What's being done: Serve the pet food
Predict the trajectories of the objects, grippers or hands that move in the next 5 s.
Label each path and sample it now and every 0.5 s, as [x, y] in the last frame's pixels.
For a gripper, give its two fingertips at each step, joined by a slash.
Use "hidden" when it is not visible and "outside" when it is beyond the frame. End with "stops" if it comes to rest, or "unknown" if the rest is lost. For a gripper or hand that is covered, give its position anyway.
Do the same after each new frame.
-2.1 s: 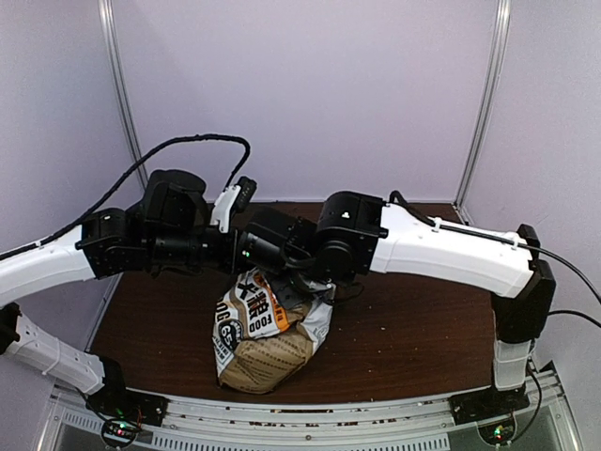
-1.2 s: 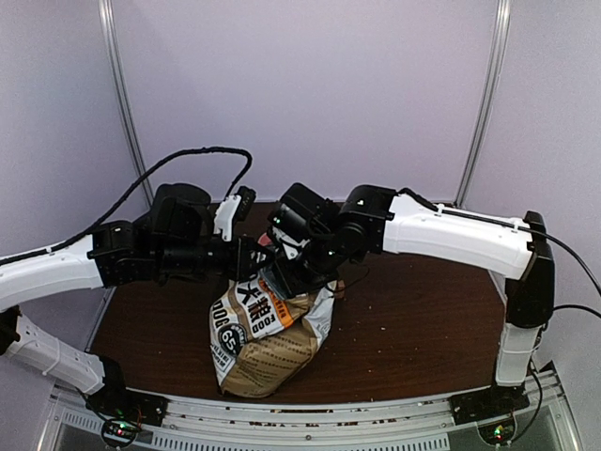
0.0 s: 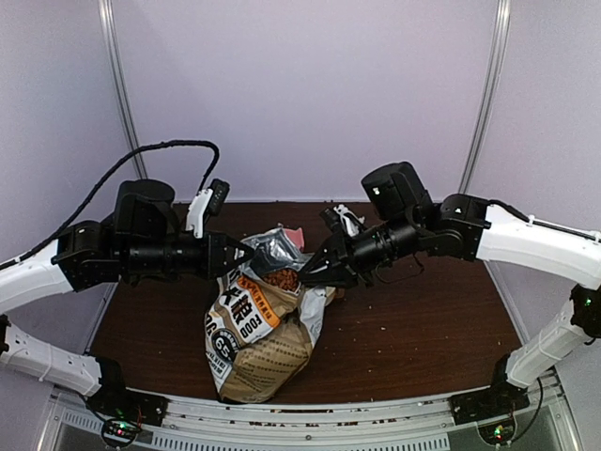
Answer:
brown dog food bag: [265, 318] [264, 319] [259, 319] [256, 319] [255, 319] [247, 314] [234, 313] [227, 313] [228, 313] stops
metal scoop: [285, 280] [285, 268] [286, 262] [287, 254] [286, 234] [314, 201] [332, 224] [336, 258] [331, 273] [329, 273] [334, 268]
robot's left gripper: [251, 252]/[251, 252] [245, 253]/[245, 253] [239, 251]/[239, 251] [233, 252]/[234, 252] [234, 249]/[235, 249] [217, 247]/[217, 246] [185, 249]/[185, 249] [178, 251]/[179, 251] [181, 251]/[181, 251] [184, 250]/[185, 250] [188, 250]/[188, 250]
robot's right gripper: [300, 277]/[303, 279] [310, 262]/[312, 266] [312, 256]/[314, 260] [319, 252]/[320, 257] [321, 233]/[322, 239] [347, 202]/[346, 207] [364, 231]/[364, 236] [354, 262]/[355, 266] [348, 273]/[350, 277] [344, 271]/[346, 274] [350, 264]/[353, 267]

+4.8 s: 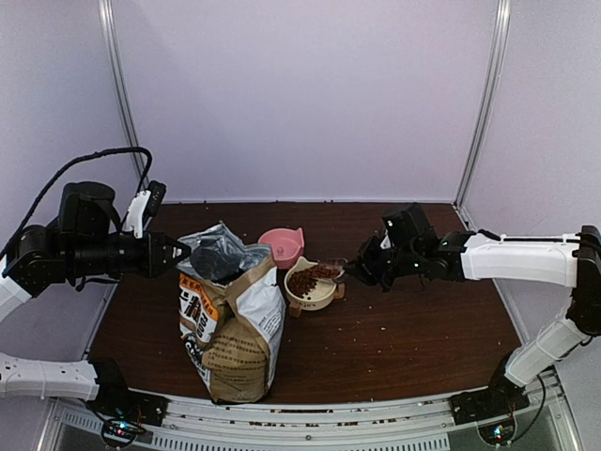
brown dog food bag: [232, 313] [233, 313] [238, 313] [251, 314] [261, 319] [270, 336] [266, 343] [260, 343] [252, 337] [248, 335] [247, 335]
metal scoop: [330, 272] [341, 263] [343, 241] [325, 206] [286, 259] hidden hidden hidden [273, 295] [273, 288] [276, 279]
robot's left gripper: [187, 250]/[188, 250] [189, 250]/[189, 250] [193, 250]/[193, 250] [228, 250]/[229, 250] [249, 253]/[250, 253] [272, 260]/[272, 260] [280, 269]/[281, 269] [273, 272]/[273, 272] [247, 262]/[248, 262] [236, 260]/[236, 261] [231, 259]/[232, 260]
robot's right gripper: [346, 267]/[349, 270] [354, 255]/[357, 257] [356, 247]/[361, 248] [350, 201]/[354, 202] [304, 251]/[309, 248] [303, 301]/[308, 299] [288, 309]/[292, 308] [270, 312]/[274, 313] [281, 295]/[283, 298] [299, 279]/[301, 283] [308, 276]/[309, 280]

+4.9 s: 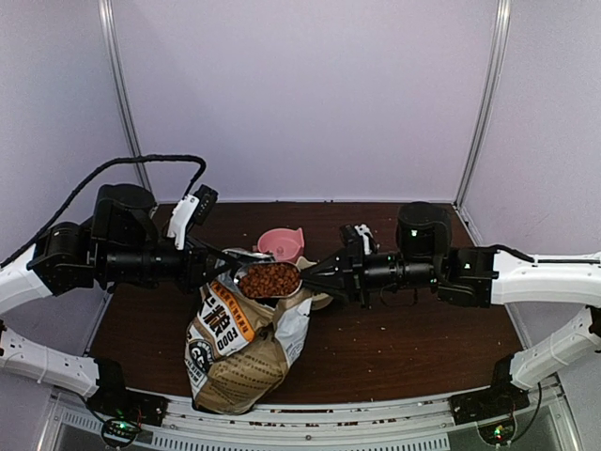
metal scoop: [273, 280] [286, 275] [283, 275] [269, 274] [258, 274] [265, 274] [264, 274] [261, 274] [258, 278] stops
robot's left gripper: [232, 260]/[232, 260] [230, 259]/[231, 259] [231, 258]/[231, 259] [232, 258]/[232, 259] [230, 258]/[230, 258] [212, 208]/[225, 225] [234, 218]/[252, 251] [242, 242]/[254, 268] [249, 266]/[249, 267] stops
robot's right gripper: [303, 275]/[304, 279] [319, 270]/[320, 274] [319, 270]/[320, 274] [292, 269]/[294, 273] [278, 269]/[281, 272] [283, 267]/[287, 269] [277, 265]/[281, 266] [279, 265]/[283, 266] [275, 275]/[279, 277] [280, 280]/[289, 279] [279, 267]/[300, 264]

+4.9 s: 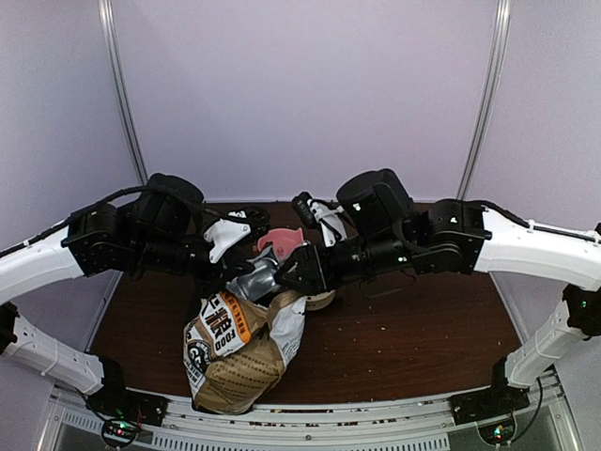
metal scoop: [255, 281] [257, 281] [258, 282] [259, 281] [261, 280] [262, 281] [266, 280] [268, 283] [267, 285] hidden hidden
robot's left gripper: [251, 268]/[252, 269] [252, 269]/[252, 270] [254, 270]/[254, 271] [254, 270]/[254, 271] [254, 270]/[254, 271] [253, 269]/[254, 273] [216, 241]/[243, 260] [229, 271]/[239, 277] [236, 272]/[236, 272] [256, 279]/[256, 279] [250, 282]/[250, 282]
robot's right gripper: [277, 277]/[298, 273] [278, 256]/[293, 255] [279, 274]/[292, 271] [277, 267]/[291, 266] [279, 261]/[285, 260] [277, 266]/[281, 266] [287, 265]/[292, 264] [286, 270]/[290, 269] [291, 291]/[296, 290] [271, 310]/[275, 309] [250, 308]/[254, 309]

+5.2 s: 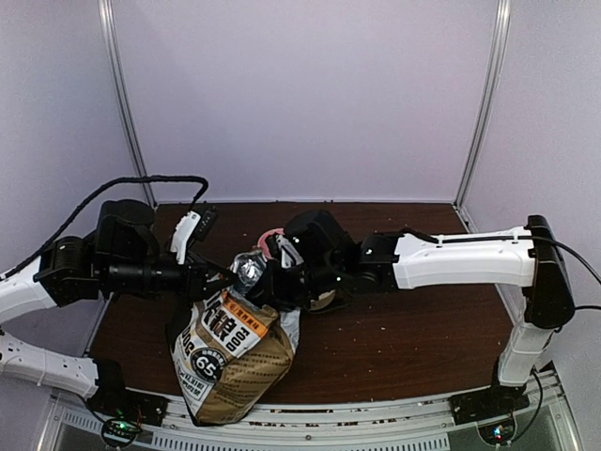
brown dog food bag: [233, 343] [227, 338] [226, 338] [225, 338] [226, 336] [229, 328] stops
metal scoop: hidden [243, 287] [246, 280] [245, 279] [235, 277] [249, 274] [258, 270] [258, 269] [261, 269] [264, 269] [283, 260]
robot's left gripper: [234, 276]/[235, 277] [206, 275]/[207, 276] [199, 276]/[199, 276] [198, 276]/[199, 276] [199, 274]/[199, 274] [210, 260]/[210, 260] [217, 255]/[217, 255] [223, 250]/[223, 250] [207, 155]/[207, 155] [208, 203]/[216, 210] [233, 231]/[253, 239]
robot's right gripper: [247, 300]/[251, 301] [262, 285]/[264, 288] [277, 272]/[279, 275] [278, 273]/[279, 276] [244, 269]/[247, 270] [274, 266]/[278, 265] [296, 267]/[300, 266] [283, 273]/[286, 272] [281, 275]/[285, 274] [293, 267]/[297, 266] [288, 262]/[292, 261]

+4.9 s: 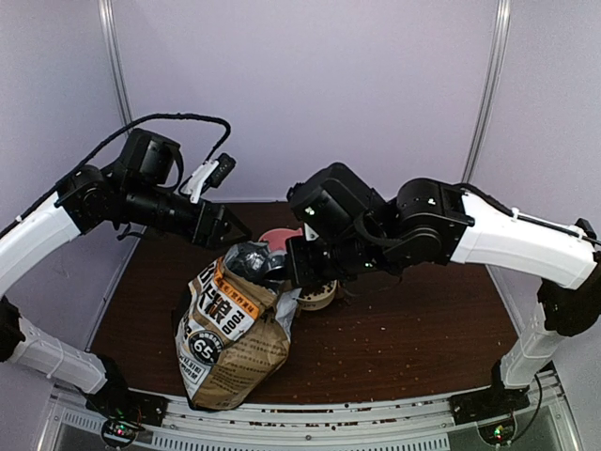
brown dog food bag: [233, 327] [234, 326] [234, 320] [231, 302] [216, 288] [202, 294] [207, 293] stops
metal scoop: [267, 267] [351, 231] [394, 280] [390, 283] [389, 281] [379, 272] [340, 247] [294, 243] [290, 237] [290, 237] [295, 258]
robot's left gripper: [231, 229]/[250, 237] [232, 249]/[244, 255] [231, 252]/[232, 252] [216, 226]/[217, 226] [176, 227]/[177, 226] [142, 242]/[151, 243] [120, 187]/[132, 201] [201, 210]/[205, 238] [250, 221]/[255, 250] [262, 235]/[262, 236] [265, 260]/[266, 260]
robot's right gripper: [288, 263]/[292, 263] [365, 229]/[369, 230] [408, 296]/[410, 298] [404, 285]/[406, 287] [402, 284]/[404, 285] [399, 273]/[401, 274] [369, 246]/[370, 248] [329, 243]/[329, 246] [326, 240]/[326, 243] [326, 238]/[326, 241] [333, 241]/[344, 253]

